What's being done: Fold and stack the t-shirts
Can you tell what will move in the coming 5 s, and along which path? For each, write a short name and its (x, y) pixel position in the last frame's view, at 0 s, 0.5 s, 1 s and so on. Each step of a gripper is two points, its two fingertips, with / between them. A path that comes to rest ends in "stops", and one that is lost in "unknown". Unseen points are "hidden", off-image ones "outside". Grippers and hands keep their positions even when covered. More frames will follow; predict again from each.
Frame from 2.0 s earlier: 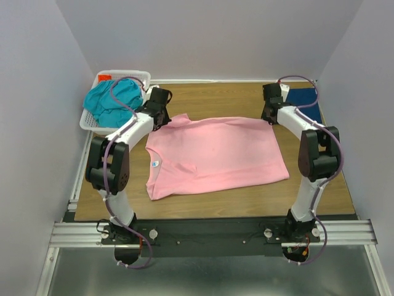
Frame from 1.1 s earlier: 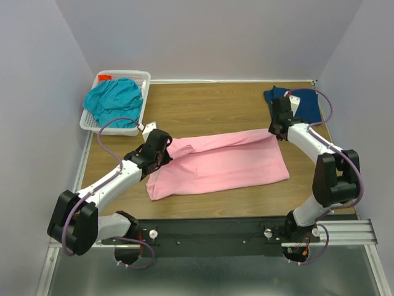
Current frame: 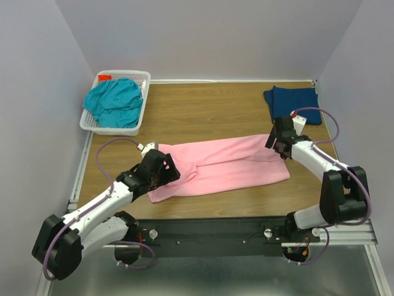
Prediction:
pink t-shirt: (217, 167) (217, 167) (216, 156) (206, 154) (207, 154) (208, 153) (212, 150) (216, 146) stops
robot's left gripper: (162, 179)/(179, 174) (174, 163)/(192, 158) (187, 137)/(203, 133) (199, 116)/(216, 115) (200, 112)/(217, 112) (157, 109)/(176, 103) (163, 145)/(180, 140) (174, 151)/(190, 148) (184, 181)/(200, 180) (183, 195)/(196, 194) (190, 198)/(192, 198)
robot's right gripper: (274, 146)/(293, 153) (255, 135)/(273, 141) (248, 146)/(265, 152) (209, 203)/(224, 195) (205, 171)/(222, 165) (196, 126)/(215, 123) (199, 121)/(216, 118) (214, 114)/(231, 114) (213, 108)/(231, 108) (230, 137)/(249, 142) (237, 162)/(254, 168)

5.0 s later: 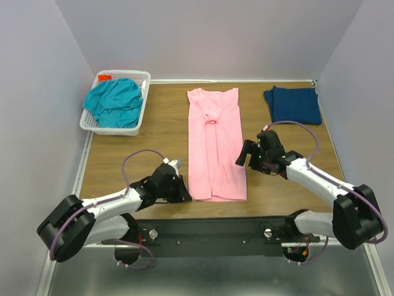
pink t-shirt: (217, 146) (217, 146) (217, 146) (216, 145) (215, 134) (215, 125) (216, 121) stops
robot's left gripper: (190, 198)/(192, 198) (194, 197)/(194, 197) (193, 196)/(193, 196) (194, 193)/(194, 193) (200, 175)/(200, 175) (197, 139)/(197, 139) (195, 122)/(195, 122) (193, 124)/(193, 124) (195, 121)/(195, 121) (187, 116)/(203, 115) (203, 139)/(218, 140)
robot's right gripper: (237, 162)/(254, 168) (236, 182)/(252, 186) (237, 195)/(248, 198) (241, 198)/(242, 198) (238, 169)/(238, 169) (235, 134)/(235, 134) (236, 120)/(236, 120) (235, 119)/(235, 119) (235, 120)/(236, 120) (228, 113)/(244, 118) (223, 132)/(238, 137)

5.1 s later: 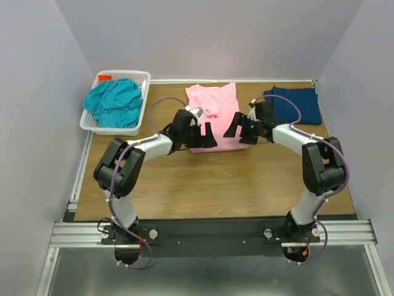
pink t-shirt: (216, 119) (216, 127) (214, 136) (212, 142) (212, 142) (211, 143) (210, 145) (209, 147) (207, 145) (209, 141) (210, 137)
robot's left gripper: (202, 144)/(216, 144) (197, 153)/(212, 153) (185, 170)/(201, 169) (175, 177)/(188, 175) (181, 175)/(184, 174) (183, 175)/(183, 175) (182, 175)/(182, 175) (177, 157)/(177, 157) (174, 133)/(174, 133) (182, 116)/(182, 116) (187, 111)/(187, 111)
robot's right gripper: (224, 136)/(239, 141) (227, 147)/(242, 152) (232, 166)/(247, 170) (231, 170)/(247, 176) (229, 173)/(242, 179) (233, 179)/(237, 181) (237, 180)/(237, 180) (238, 159)/(238, 159) (239, 141)/(239, 141) (243, 132)/(243, 132) (240, 125)/(240, 125)

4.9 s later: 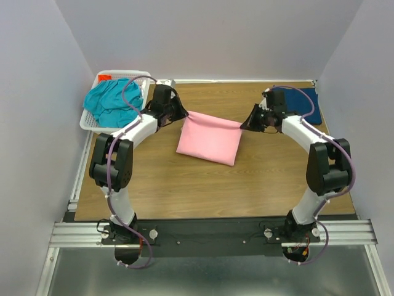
pink t-shirt: (210, 138) (210, 134) (210, 134) (209, 133) (208, 132) (208, 132) (208, 132) (206, 131) (217, 127) (247, 112) (271, 105)
robot's left gripper: (187, 113)/(187, 113) (187, 113)/(188, 112) (176, 114)/(193, 108) (190, 114)/(205, 110) (186, 122)/(201, 117) (171, 109)/(188, 104) (141, 140)/(159, 130) (140, 147)/(157, 137) (139, 147)/(156, 137) (132, 145)/(149, 133) (126, 144)/(143, 131)
robot's right gripper: (241, 127)/(241, 127) (233, 121)/(240, 126) (232, 113)/(245, 120) (220, 119)/(232, 125) (217, 120)/(228, 126) (226, 111)/(239, 114) (225, 130)/(240, 132) (221, 133)/(227, 133) (235, 126)/(235, 126) (263, 104)/(263, 104) (284, 95)/(284, 95)

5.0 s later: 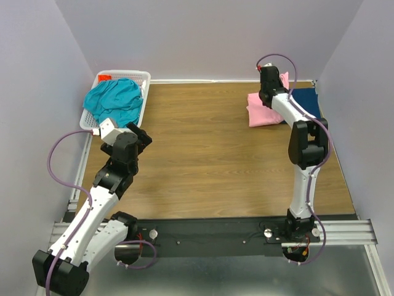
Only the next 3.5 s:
pink t-shirt: (271, 105) (278, 101) (287, 95) (292, 98) (295, 103) stops
robot's left gripper: (126, 144)/(143, 131) (125, 144)/(142, 131) (125, 144)/(141, 131) (125, 145)/(142, 131) (125, 144)/(142, 131) (126, 142)/(143, 129) (130, 135)/(147, 123) (142, 129)/(160, 121)
robot's right gripper: (285, 95)/(285, 95) (290, 84)/(290, 84) (301, 78)/(301, 78) (311, 88)/(311, 88) (305, 97)/(324, 96) (302, 97)/(322, 98) (281, 100)/(302, 106) (269, 145)/(287, 153)

